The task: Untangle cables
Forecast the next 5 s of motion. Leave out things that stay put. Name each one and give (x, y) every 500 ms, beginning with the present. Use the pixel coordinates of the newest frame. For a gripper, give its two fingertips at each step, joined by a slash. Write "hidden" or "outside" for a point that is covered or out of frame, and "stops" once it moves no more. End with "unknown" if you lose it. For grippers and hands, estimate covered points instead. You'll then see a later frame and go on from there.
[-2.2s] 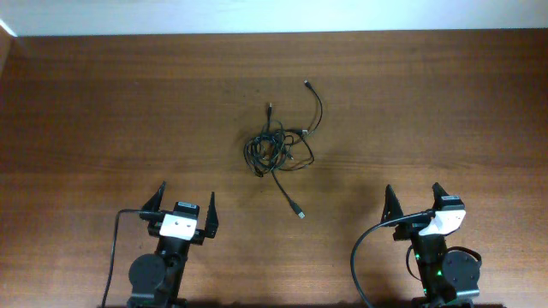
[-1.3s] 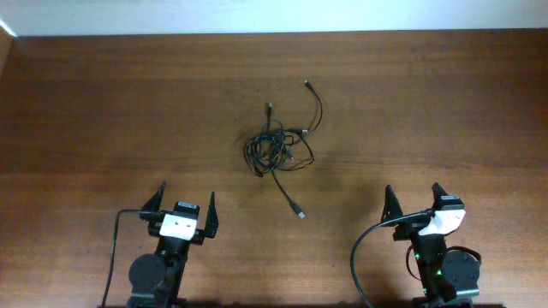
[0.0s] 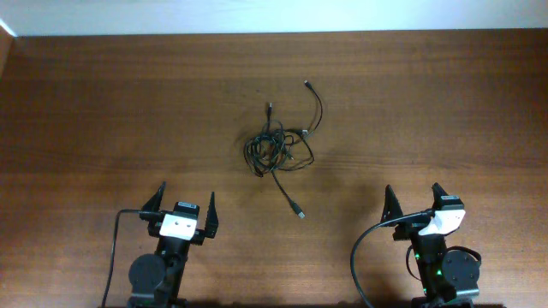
tangled black cables: (281, 149) (281, 149) (281, 149) (281, 149) (281, 149) (268, 128) (265, 129) (268, 128) (273, 128) (279, 121) (285, 113)
robot's left gripper: (166, 184)/(212, 193) (166, 184)/(211, 193) (165, 177)/(213, 191) (247, 100)/(283, 121) (268, 123)/(278, 130) (260, 98)/(260, 98) (259, 102)/(259, 102) (268, 105)/(268, 105) (268, 101)/(268, 101) (274, 100)/(274, 100) (212, 79)/(212, 79)
robot's right gripper: (390, 186)/(433, 184) (390, 186)/(433, 184) (390, 186)/(433, 185) (389, 186)/(433, 185) (389, 186)/(433, 185) (389, 186)/(433, 185) (367, 196)/(405, 183) (341, 149)/(366, 141) (294, 130)/(301, 146) (301, 124)/(302, 125) (399, 134)/(399, 134)

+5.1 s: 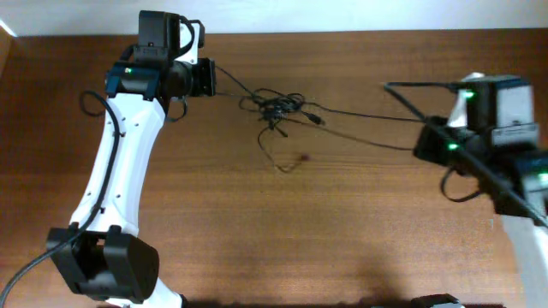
tangled black cables: (286, 111) (284, 125) (276, 151) (274, 156) (273, 155) (274, 154) (277, 151) (283, 140) (293, 127) (302, 112) (272, 98)
robot's left gripper: (206, 78)/(206, 78) (179, 76)/(179, 76) (273, 115)/(308, 126) (260, 147)/(270, 148) (271, 151)/(288, 152) (269, 143)/(289, 149) (276, 136)/(292, 144) (292, 127)/(300, 131) (293, 122)/(293, 122) (302, 100)/(302, 100) (304, 89)/(304, 89)
robot's right gripper: (425, 134)/(425, 134) (501, 121)/(507, 125) (449, 110)/(473, 123) (448, 113)/(474, 126) (447, 113)/(475, 127) (447, 116)/(475, 131) (447, 118)/(475, 133) (446, 121)/(474, 135) (445, 122)/(474, 136) (390, 118)/(416, 127) (316, 93)/(327, 97)

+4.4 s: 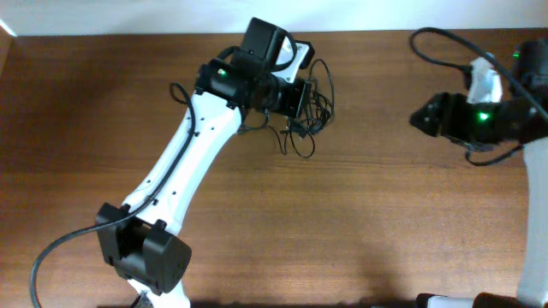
tangled black cables: (306, 114) (276, 100) (252, 90) (251, 90) (264, 101) (297, 142) (315, 163) (314, 161) (300, 118) (304, 91) (328, 80)
robot's left gripper: (306, 101)/(306, 101) (302, 89)/(302, 89) (224, 63)/(224, 63) (236, 64)/(236, 64) (236, 61)/(236, 61) (177, 90)/(177, 90) (289, 127)/(291, 128) (336, 164)/(336, 164) (339, 67)/(339, 67) (309, 29)/(309, 29) (317, 12)/(317, 12)
robot's right gripper: (410, 119)/(438, 129) (313, 95)/(331, 100) (376, 120)/(377, 120) (248, 102)/(271, 96) (270, 102)/(270, 102) (348, 129)/(349, 129) (402, 112)/(442, 129) (404, 112)/(445, 128) (341, 114)/(364, 121) (353, 90)/(369, 103) (331, 99)/(344, 110)

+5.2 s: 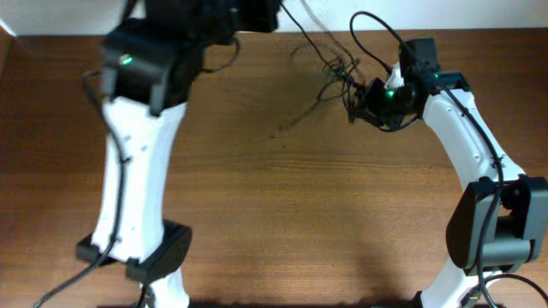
tangled black cables: (336, 77) (326, 109) (319, 158) (317, 178) (319, 178) (305, 151) (300, 142) (300, 140) (292, 135) (303, 126) (257, 118)
robot's left gripper: outside outside (169, 108)/(213, 102) (300, 149)/(315, 154) (325, 162)/(325, 162) (318, 107)/(318, 107) (320, 104)/(320, 104) (298, 100)/(298, 100) (295, 99)/(295, 98) (291, 108)/(291, 108) (205, 81)/(205, 81)
robot's right gripper: (356, 112)/(358, 114) (394, 127)/(394, 127) (384, 143)/(407, 154) (382, 132)/(412, 143) (382, 133)/(413, 143) (326, 114)/(343, 116) (317, 113)/(319, 113) (356, 94)/(356, 94) (342, 130)/(374, 132) (386, 100)/(427, 108) (395, 98)/(415, 110)

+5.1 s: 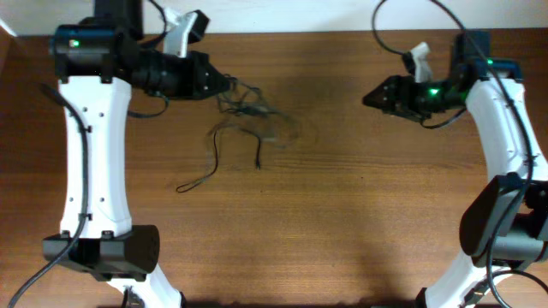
tangled black cables: (245, 116) (260, 119) (273, 113) (282, 104) (237, 131) (254, 122) (258, 115) (256, 112) (256, 117) (279, 123) (307, 135)
robot's left gripper: (227, 84)/(227, 84) (247, 84)/(247, 84) (260, 80)/(260, 80) (239, 88)/(239, 88) (193, 103)/(193, 103) (259, 66)/(260, 66) (265, 54)/(267, 53) (264, 53)/(266, 53) (264, 74)/(266, 73) (236, 65)/(261, 61) (285, 101)/(303, 104)
robot's right gripper: (365, 100)/(383, 108) (279, 92)/(301, 93) (265, 86)/(276, 90) (314, 59)/(314, 60) (441, 102)/(441, 102) (327, 101)/(357, 102) (277, 94)/(302, 91) (269, 64)/(295, 70) (274, 112)/(281, 95) (291, 107)/(291, 107) (314, 116)/(314, 116)

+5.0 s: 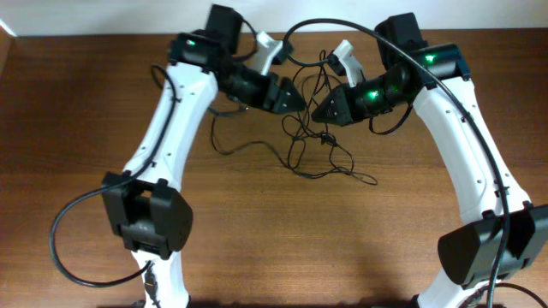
tangled black cables: (307, 135) (308, 137) (298, 115) (349, 139) (330, 158) (309, 164) (310, 164) (305, 145) (301, 127) (296, 108) (301, 103)
robot's left gripper: (285, 101)/(303, 104) (312, 102)/(328, 109) (265, 104)/(275, 105) (225, 98)/(236, 98) (184, 38)/(209, 38) (219, 86)/(251, 92) (286, 162)/(300, 171) (304, 173)/(312, 181) (300, 159)/(300, 159) (291, 35)/(291, 35) (268, 4)/(268, 4)
robot's right gripper: (314, 116)/(314, 116) (311, 116)/(311, 116) (409, 121)/(409, 121) (458, 99)/(458, 99) (321, 79)/(358, 69) (427, 65)/(479, 81) (423, 76)/(473, 92) (417, 84)/(467, 97) (407, 83)/(455, 95) (330, 58)/(371, 61) (284, 48)/(311, 64)

